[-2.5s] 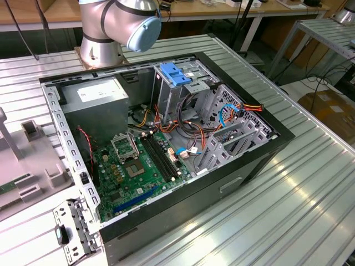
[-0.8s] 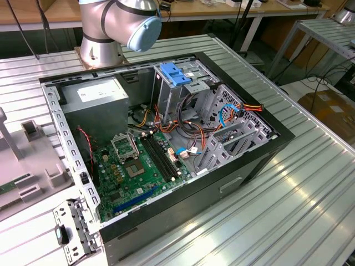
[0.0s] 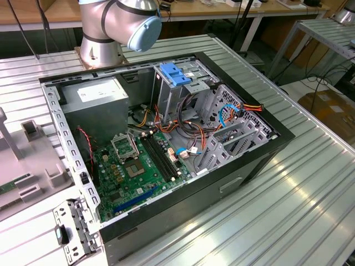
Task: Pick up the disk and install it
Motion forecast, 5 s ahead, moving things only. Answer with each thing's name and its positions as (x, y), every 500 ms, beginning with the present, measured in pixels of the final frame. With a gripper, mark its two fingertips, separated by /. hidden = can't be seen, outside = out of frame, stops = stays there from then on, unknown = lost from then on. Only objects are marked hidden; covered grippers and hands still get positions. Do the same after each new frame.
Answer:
hard disk in blue caddy: hidden hidden hidden hidden hidden hidden hidden (1, 63) (2, 60) (2, 58) (3, 55)

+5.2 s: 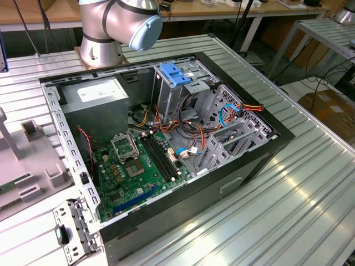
hard disk in blue caddy: (3, 54) (4, 49) (5, 44) (7, 41) (9, 38) (11, 38) (13, 38) (15, 38) (16, 38) stops

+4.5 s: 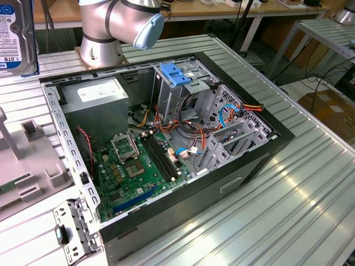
hard disk in blue caddy: (18, 38) (19, 38) (20, 38) (21, 37) (22, 37) (23, 37) (24, 37) (24, 37) (25, 37) stops
gripper: outside outside outside outside outside outside outside outside outside outside/(3, 25) (0, 15)/(6, 25)

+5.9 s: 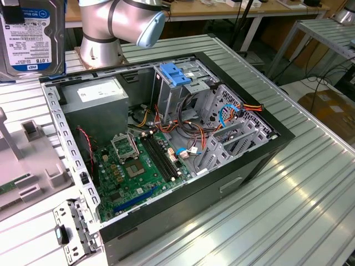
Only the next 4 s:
hard disk in blue caddy: (30, 36) (33, 36) (36, 35) (40, 35) (44, 36) (46, 36) (48, 36) (50, 37) (53, 37)
gripper: (9, 15)/(15, 25) (12, 15)/(18, 25) (18, 15)/(25, 24) (24, 16)/(31, 25) (28, 16)/(35, 26) (31, 17)/(38, 26) (33, 17)/(40, 26) (36, 18)/(43, 27) (38, 18)/(45, 28)

